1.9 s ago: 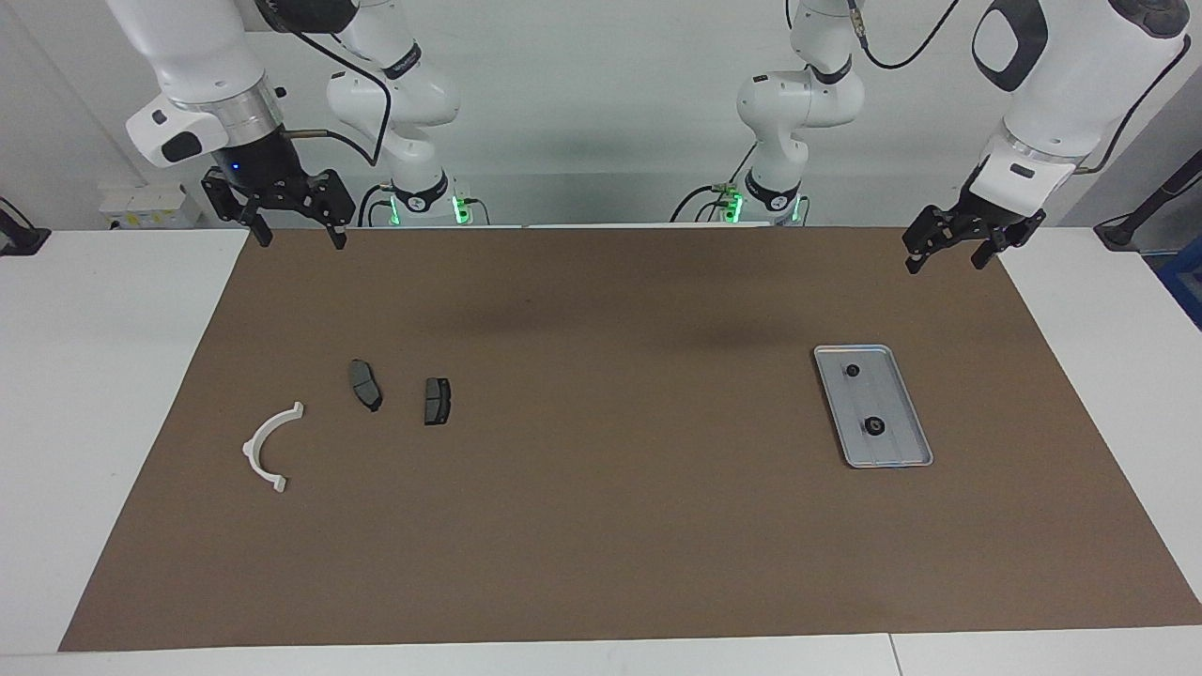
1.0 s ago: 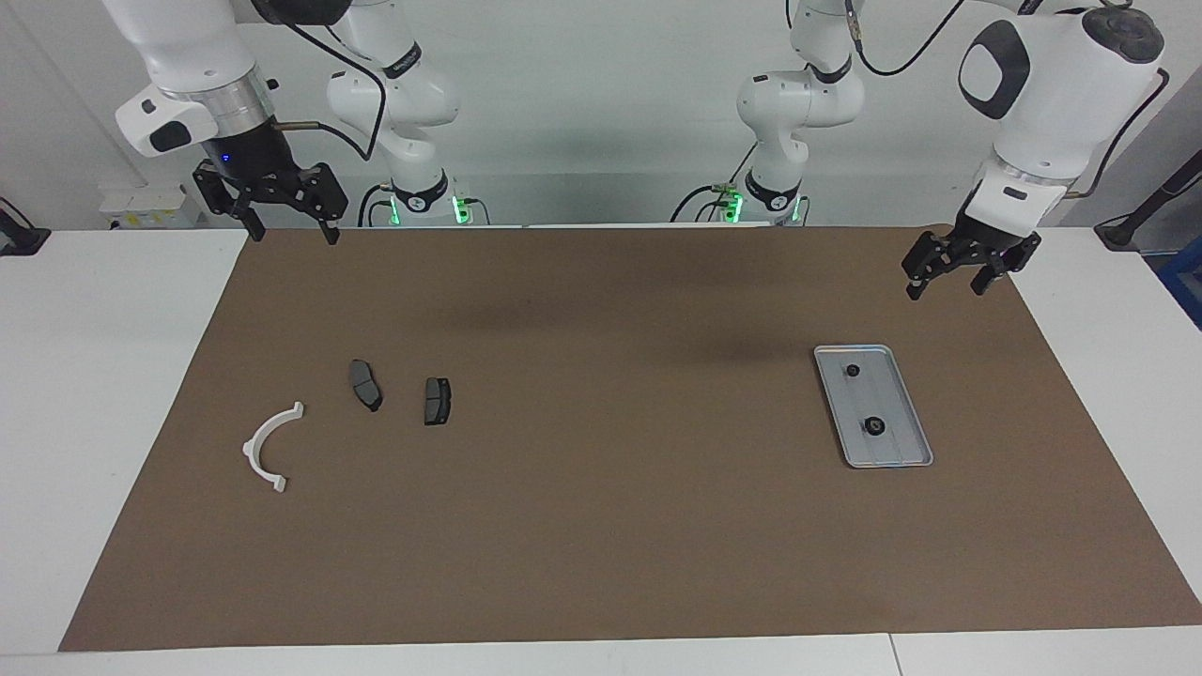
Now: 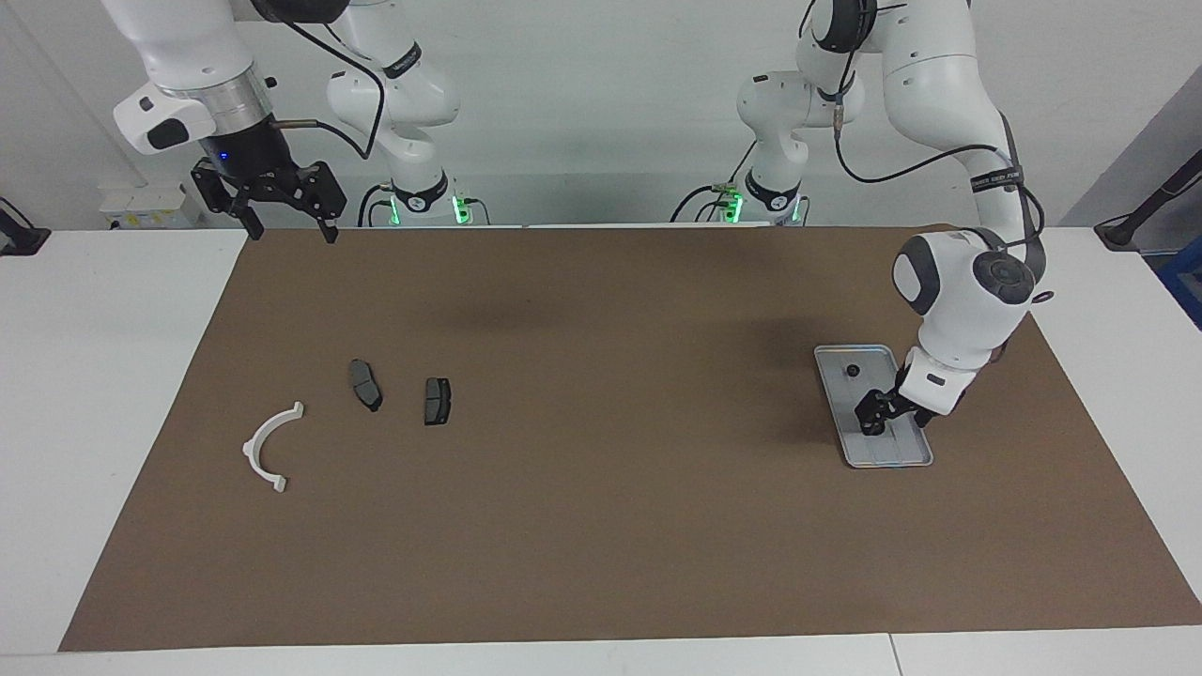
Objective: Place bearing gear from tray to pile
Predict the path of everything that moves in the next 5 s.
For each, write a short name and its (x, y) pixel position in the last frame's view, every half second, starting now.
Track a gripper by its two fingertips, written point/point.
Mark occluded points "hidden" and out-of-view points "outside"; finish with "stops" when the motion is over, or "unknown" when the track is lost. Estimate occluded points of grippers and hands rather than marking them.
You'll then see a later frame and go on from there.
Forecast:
large black bearing gear: (873, 426) (873, 426) (873, 426) (873, 426) (873, 426) (870, 426) (810, 420) (731, 413) (687, 407) (652, 402) (655, 400)
robot's left gripper: (870, 431)/(920, 423) (865, 430)/(906, 423) (860, 428)/(893, 421) (862, 429)/(894, 423) (861, 429)/(890, 423) (863, 432)/(892, 426) (865, 431)/(882, 427) (757, 424)/(773, 415) (659, 415)/(674, 405) (648, 411)/(663, 401) (646, 411)/(666, 399)
robot's right gripper: (260, 235)/(330, 238) (264, 235)/(333, 238) (269, 236)/(339, 234) (270, 235)/(340, 233) (271, 234)/(341, 232) (271, 234)/(341, 233) (278, 235)/(348, 233) (291, 239)/(359, 236) (306, 238)/(375, 233) (322, 234)/(390, 232) (335, 232)/(402, 232)

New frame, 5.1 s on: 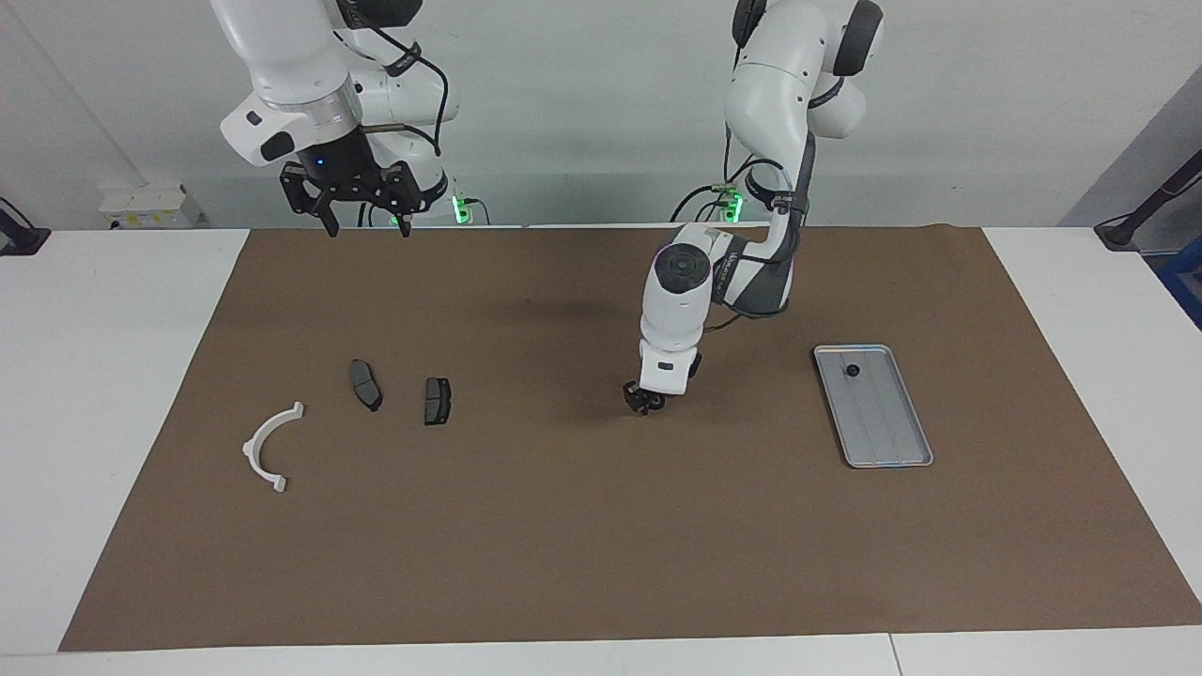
large black bearing gear: (655, 400) (655, 400) (655, 400) (655, 400) (655, 400) (655, 400) (655, 400) (655, 400) (656, 401) (655, 401) (603, 394)
robot's left gripper: (644, 413)/(670, 396) (725, 400)/(768, 378) (812, 379)/(860, 371) (849, 380)/(897, 377) (843, 378)/(877, 374) (839, 375)/(871, 370) (839, 373)/(868, 368) (839, 373)/(867, 369) (842, 373)/(860, 370) stops
robot's right gripper: (337, 232)/(404, 232) (376, 238)/(439, 244) (494, 274)/(548, 289) (592, 315)/(641, 330) (623, 344)/(669, 359) (622, 367)/(668, 382) (629, 382)/(676, 398) (631, 391)/(677, 407) (644, 399)/(671, 408) (649, 402)/(667, 408) (618, 394)/(638, 400)

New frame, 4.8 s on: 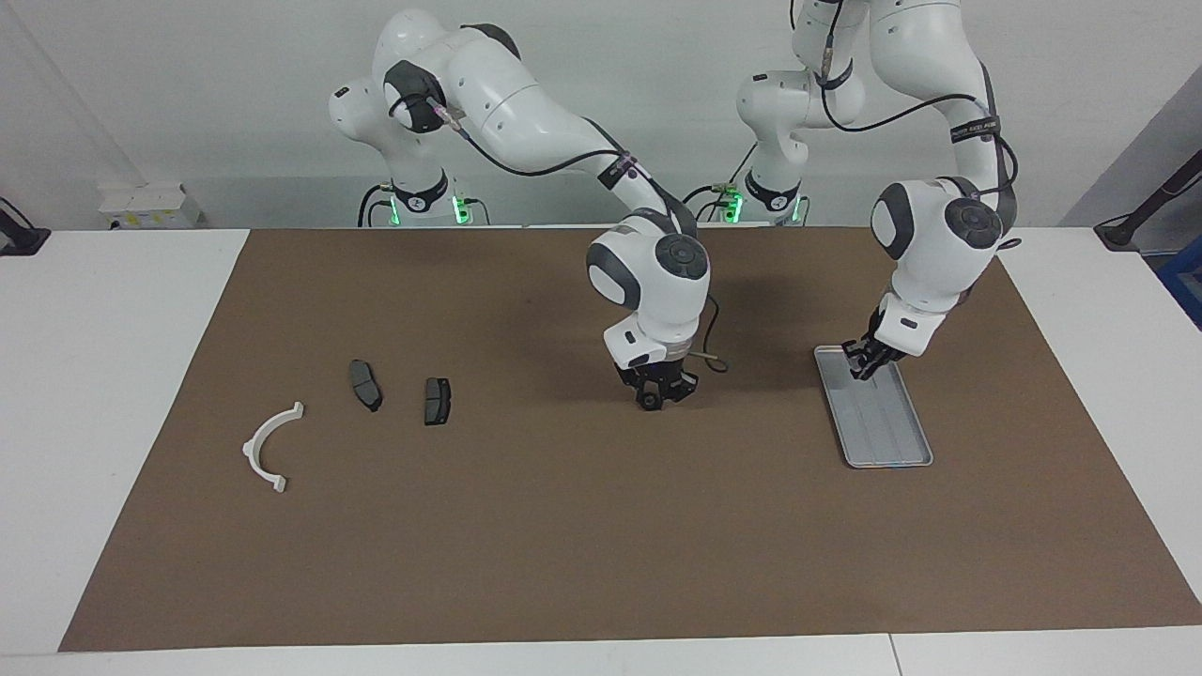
large black bearing gear: (650, 400) (514, 381) (425, 427) (358, 476) (363, 491) (367, 499) stops
small black bearing gear: (858, 374) (789, 375) (714, 392) (657, 407) stops
robot's left gripper: (857, 376)/(868, 374) (790, 380)/(801, 376) (667, 403)/(678, 398) (653, 411)/(663, 407) (653, 412)/(663, 407) (645, 415)/(668, 403) (728, 397)/(770, 373) (819, 348)/(865, 329) (893, 291)/(943, 277) (889, 284)/(941, 273) (896, 299)/(948, 287)
robot's right gripper: (640, 400)/(658, 406) (506, 379)/(531, 380) (369, 435)/(394, 431) (349, 479)/(372, 474) (351, 500)/(373, 495) (355, 503)/(379, 497) (340, 500)/(398, 486) (371, 450)/(433, 438) (481, 369)/(541, 369) (584, 316)/(639, 326) (638, 316)/(689, 328)

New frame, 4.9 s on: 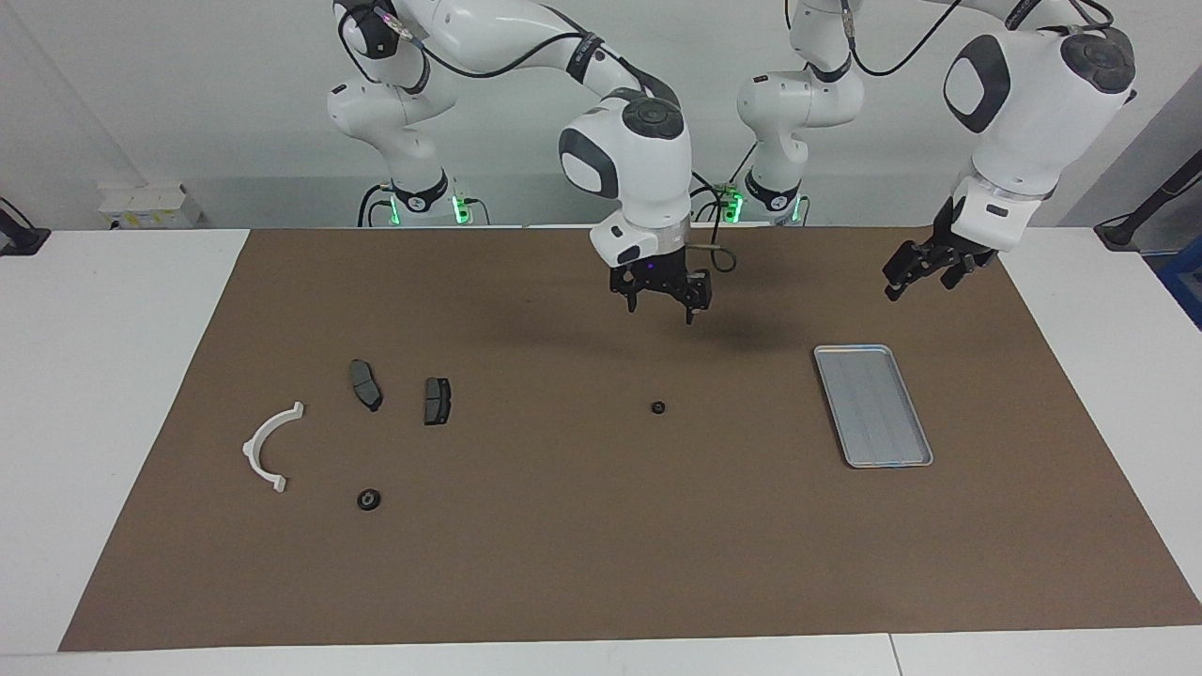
small black bearing gear: (657, 407) (657, 407) (657, 407) (657, 407) (657, 407) (657, 407) (660, 409) (662, 413) (601, 421) (503, 457) (451, 487)
robot's left gripper: (895, 296)/(946, 284) (893, 300)/(945, 288) (890, 299)/(942, 288) (891, 299)/(943, 287) (892, 299)/(944, 287) (899, 286)/(953, 275) (908, 272)/(963, 262) stops
robot's right gripper: (634, 311)/(687, 322) (659, 344)/(706, 359) (625, 376)/(670, 398) (615, 398)/(657, 423) (634, 397)/(677, 422) (640, 398)/(683, 422) (650, 407)/(676, 421) (660, 414)/(672, 420) (605, 423)/(618, 427) (489, 457)/(505, 459) (440, 492)/(455, 491)

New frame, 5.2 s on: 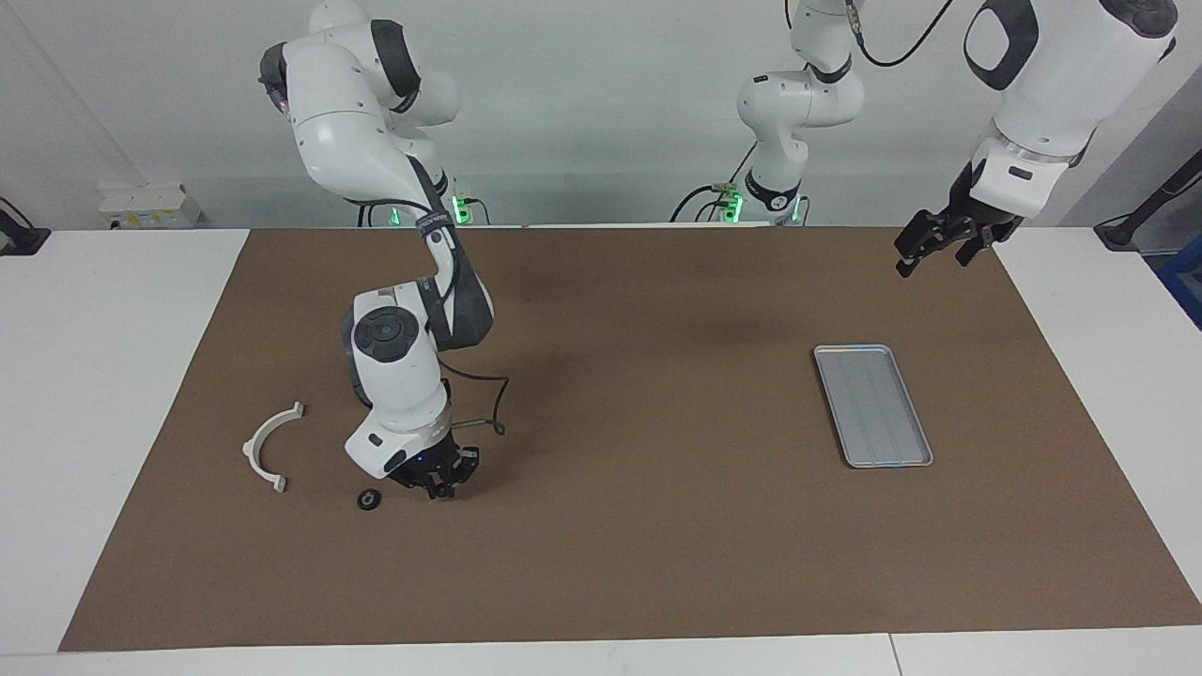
robot's right gripper: (434, 495)/(449, 494) (432, 497)/(447, 495) (419, 494)/(466, 488) (406, 490)/(465, 483) (386, 488)/(447, 483) (350, 432)/(415, 425) (273, 286)/(345, 281) (245, 225)/(317, 223) (253, 233)/(322, 235) stops

